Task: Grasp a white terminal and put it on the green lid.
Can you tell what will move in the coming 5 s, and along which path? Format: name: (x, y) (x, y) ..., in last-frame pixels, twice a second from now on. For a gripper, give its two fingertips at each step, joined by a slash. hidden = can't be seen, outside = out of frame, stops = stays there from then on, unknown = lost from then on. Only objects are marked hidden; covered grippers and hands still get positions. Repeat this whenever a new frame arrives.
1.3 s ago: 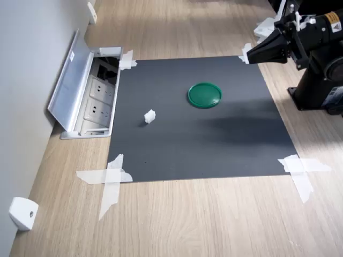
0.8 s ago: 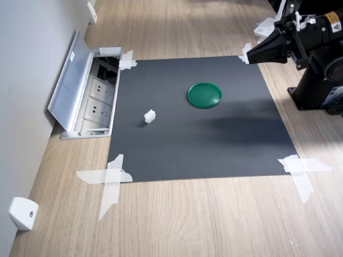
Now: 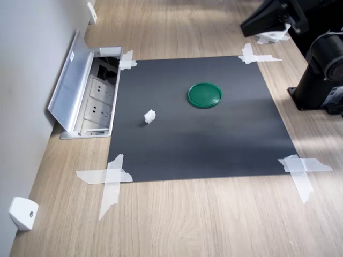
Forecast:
white terminal: (150, 116) (150, 116) (150, 116) (150, 116) (150, 116) (150, 116) (150, 116) (150, 116) (150, 116) (150, 116) (156, 85)
black robot gripper: (241, 27)/(245, 35) (191, 28)/(197, 33) (153, 34)/(166, 48) (136, 57)/(155, 72) (132, 85)/(152, 98) (137, 98)/(156, 110) (139, 103)/(159, 115) (141, 112)/(160, 123) (142, 112)/(159, 123) (146, 115)/(154, 121) (153, 84)/(160, 90)

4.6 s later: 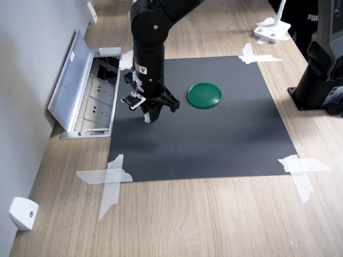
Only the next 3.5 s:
white terminal: (150, 116) (158, 78) (199, 76) (213, 83) (211, 85) stops
black robot gripper: (147, 116)/(153, 120) (155, 77)/(162, 82) (195, 76)/(202, 80) (208, 81)/(215, 85) (198, 71)/(210, 82) (201, 40)/(213, 50) (228, 6)/(232, 11) (246, 14)/(248, 22)

